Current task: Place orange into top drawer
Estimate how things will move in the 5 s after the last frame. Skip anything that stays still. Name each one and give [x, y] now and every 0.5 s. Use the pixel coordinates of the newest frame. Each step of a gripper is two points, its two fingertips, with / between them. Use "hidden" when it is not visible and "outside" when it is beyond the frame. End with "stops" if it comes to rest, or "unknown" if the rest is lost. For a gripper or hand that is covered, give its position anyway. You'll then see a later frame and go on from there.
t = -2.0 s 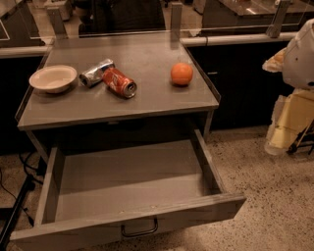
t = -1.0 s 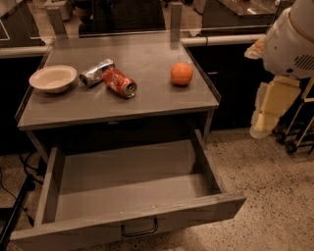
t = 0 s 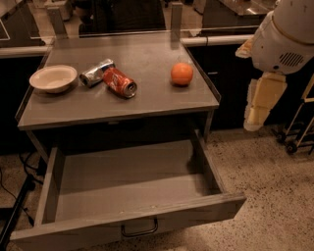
robot gripper with yellow fingers: [250, 127]/[237, 53] [238, 116]/[227, 50] [226, 109]/[216, 49] [221, 101]/[212, 43] [212, 87]/[205, 31] [205, 78]/[198, 25] [204, 77]/[190, 30] [200, 74]/[190, 24] [193, 77]/[185, 31] [188, 80]/[183, 36] [186, 83]/[182, 40]

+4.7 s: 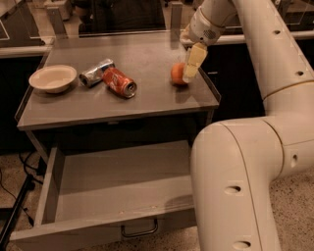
robot gripper with yellow fingers: [187, 80]/[182, 37] [185, 84]/[182, 41] [184, 85]/[182, 42] [184, 84]/[182, 42] [183, 84]/[183, 42] [180, 84]/[182, 43] [175, 85]/[181, 47] [174, 87]/[181, 51] [173, 89]/[181, 54] [173, 88]/[179, 58] [172, 82]/[177, 65]

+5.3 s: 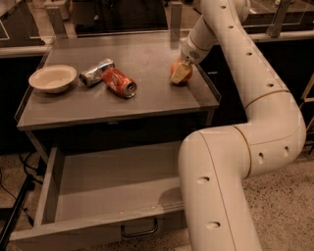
orange: [182, 71] [190, 64] [196, 54] [196, 53] [192, 59] [186, 69] [181, 79] [178, 83] [175, 94] [171, 107] [166, 116]
robot gripper with yellow fingers: [173, 82]/[178, 65] [180, 75]/[184, 58] [184, 65]/[188, 48] [184, 64]/[189, 47] [180, 71]/[185, 53] [174, 80]/[179, 62] [168, 90]/[173, 72] [165, 95]/[170, 76] [162, 105]/[167, 86] [158, 119]/[163, 100] [153, 128]/[158, 108]

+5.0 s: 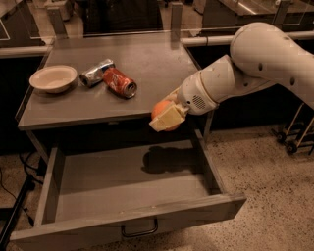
orange: [166, 116] [166, 131] [166, 146] [166, 148] [160, 156] [160, 161] [160, 169] [163, 176] [166, 183] stops
robot gripper with yellow fingers: [153, 128]/[158, 108] [153, 143]/[158, 124] [154, 158]/[159, 140] [153, 160]/[158, 142] [148, 168]/[153, 150] [148, 172]/[153, 154] [148, 179]/[153, 163] [151, 185]/[156, 169] [154, 191]/[159, 175] stops

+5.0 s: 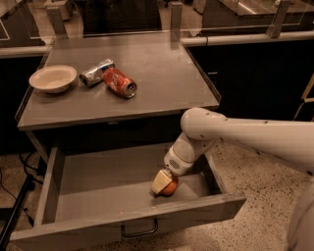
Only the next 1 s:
orange: [166, 184] [165, 187] [161, 195]
robot gripper with yellow fingers: [154, 191]/[159, 175] [152, 193]/[161, 172] [147, 199]/[165, 162]

